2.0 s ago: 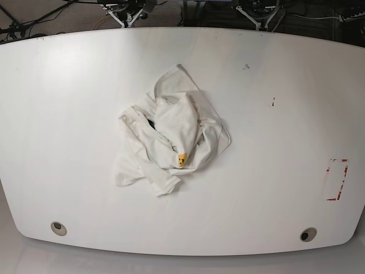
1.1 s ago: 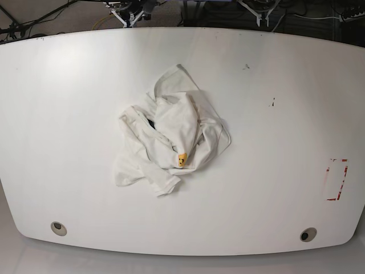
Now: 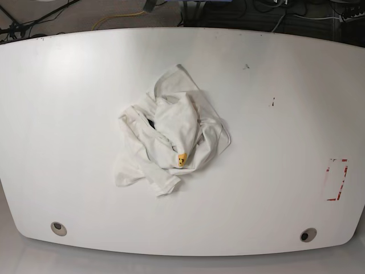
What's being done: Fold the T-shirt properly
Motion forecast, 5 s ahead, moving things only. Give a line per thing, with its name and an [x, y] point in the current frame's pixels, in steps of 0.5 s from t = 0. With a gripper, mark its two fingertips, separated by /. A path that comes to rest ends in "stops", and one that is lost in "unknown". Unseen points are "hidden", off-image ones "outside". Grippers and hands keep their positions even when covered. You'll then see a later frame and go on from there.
white printed T-shirt: [171, 135] [171, 135] [171, 135] [171, 135] [171, 135] [171, 135] [171, 135] [172, 136] [172, 137] [171, 139] [173, 144]
robot's left gripper: outside outside [297, 15]/[272, 10] [295, 35]/[265, 30] [296, 47]/[266, 43] [300, 61]/[270, 58] [300, 67]/[269, 63] [270, 85]/[239, 76] [236, 96]/[206, 83] [196, 88]/[172, 69] [181, 99]/[166, 86]
robot's right gripper: outside outside [122, 28]/[112, 30] [129, 73]/[120, 77] [154, 95]/[138, 107] [167, 108]/[153, 122] [166, 114]/[158, 121] [155, 154]/[155, 154] [145, 196]/[144, 197] [139, 198]/[138, 199] [133, 198]/[132, 198]

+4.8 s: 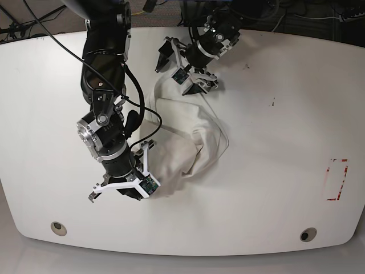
white printed T-shirt: [171, 140] [176, 150] [183, 163] [205, 197] [221, 219] [210, 177] [201, 142] [200, 118] [200, 111] stops
robot's left gripper: [184, 95]/[162, 76] [196, 110]/[195, 109] [282, 144]/[281, 144] [334, 201]/[333, 201] outside [351, 159]/[350, 159] [347, 113]/[346, 113] [346, 87]/[346, 87] [351, 78]/[350, 78] [345, 76]/[344, 76] [340, 73]/[339, 73]
robot's right gripper: [137, 198]/[136, 199] [126, 199]/[126, 199] [117, 233]/[116, 234] outside outside [89, 195]/[88, 195] [95, 129]/[95, 130] [104, 91]/[103, 91] [123, 77]/[100, 85] [134, 142]/[112, 150] [147, 177]/[127, 183]

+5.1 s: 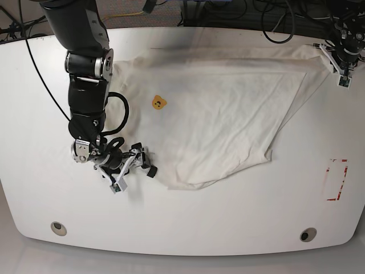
white printed T-shirt: [200, 108] [200, 107] [191, 90] [190, 88] [189, 87] [188, 97] [185, 124] [187, 159] [212, 226] [205, 196] [193, 144]
robot's left gripper: [340, 74]/[339, 73] [342, 82]/[341, 82] [335, 96]/[334, 96] [334, 100]/[333, 100] [334, 100]/[333, 100] [334, 100]/[333, 100] [337, 124]/[336, 123] [349, 188]/[349, 188] outside [353, 204]/[352, 204] [326, 119]/[325, 118]
robot's right gripper: [147, 170]/[129, 175] [140, 155]/[138, 156] [109, 119]/[107, 120] [114, 137]/[96, 143] [136, 154]/[120, 160] [141, 152]/[136, 153] [119, 171]/[118, 172] [85, 233]/[83, 233] outside [61, 216]/[60, 217] [70, 123]/[69, 123]

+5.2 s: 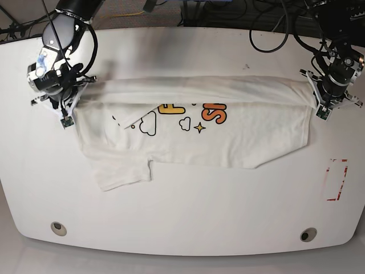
white printed T-shirt: [188, 123] [187, 120] [186, 117] [185, 114] [185, 114] [186, 114] [189, 115] [192, 114] [186, 110] [162, 88] [164, 86]
robot's left gripper: [323, 111]/[322, 110] [317, 111]/[317, 111] [331, 120]/[312, 110] [349, 153]/[328, 145] [323, 126]/[303, 117] [318, 111]/[306, 107] [316, 111]/[310, 109] [316, 110]/[315, 110] [338, 95]/[337, 95] outside/[361, 73] [314, 89]/[296, 81]
robot's right gripper: [72, 104]/[71, 105] [84, 76]/[82, 77] [89, 67]/[74, 71] [87, 68]/[71, 72] [86, 72]/[71, 75] [87, 70]/[72, 74] [106, 60]/[92, 62] [99, 60]/[98, 60] [79, 69]/[78, 69] [65, 65]/[64, 65] [69, 62]/[63, 64]

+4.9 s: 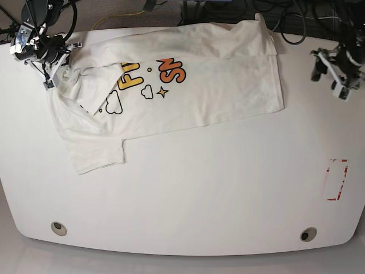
white printed T-shirt: [163, 86] [168, 88] [175, 96] [179, 103] [179, 103] [179, 103] [179, 104] [179, 105] [180, 107] [181, 106] [182, 105]
robot's left gripper: [332, 90]/[315, 83] [277, 88]/[260, 78] [292, 116]/[276, 108] [307, 136]/[291, 128] [300, 129]/[283, 119] [292, 91]/[275, 79] [298, 90]/[283, 80] [299, 90]/[284, 80] [300, 90]/[284, 80] [302, 90]/[286, 79] [314, 113]/[296, 105]
robot's right gripper: [67, 63]/[66, 63] [75, 67]/[55, 73] [69, 68]/[50, 72] [71, 72]/[52, 75] [71, 85]/[51, 89] [71, 64]/[52, 69] [72, 58]/[54, 63] [55, 60]/[38, 67] [56, 71]/[38, 80] [53, 72]/[34, 80] [63, 104]/[44, 109]

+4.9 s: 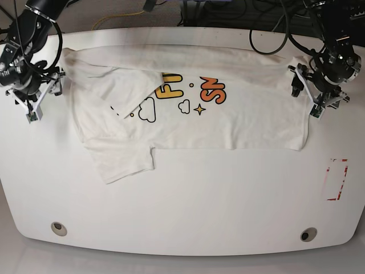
white printed T-shirt: [182, 105] [182, 105] [182, 105] [182, 105] [182, 105] [182, 105] [182, 105] [182, 108] [185, 115] [184, 105] [186, 95]
robot's left gripper: [313, 109]/[295, 100] [320, 130]/[301, 122] [331, 146]/[312, 143] [330, 148]/[310, 148] [325, 148]/[301, 150] [306, 150]/[283, 150] [292, 154]/[291, 154] [298, 160]/[298, 160] [299, 168]/[299, 168] [295, 149]/[295, 149] [301, 133]/[301, 133]
robot's right gripper: [61, 99]/[42, 104] [78, 146]/[61, 149] [98, 150]/[82, 151] [109, 153]/[103, 154] [106, 153]/[104, 153] [106, 153]/[104, 153] [97, 161]/[97, 161] [95, 162]/[95, 162] [83, 168]/[83, 168] [70, 148]/[69, 148] [70, 117]/[69, 117]

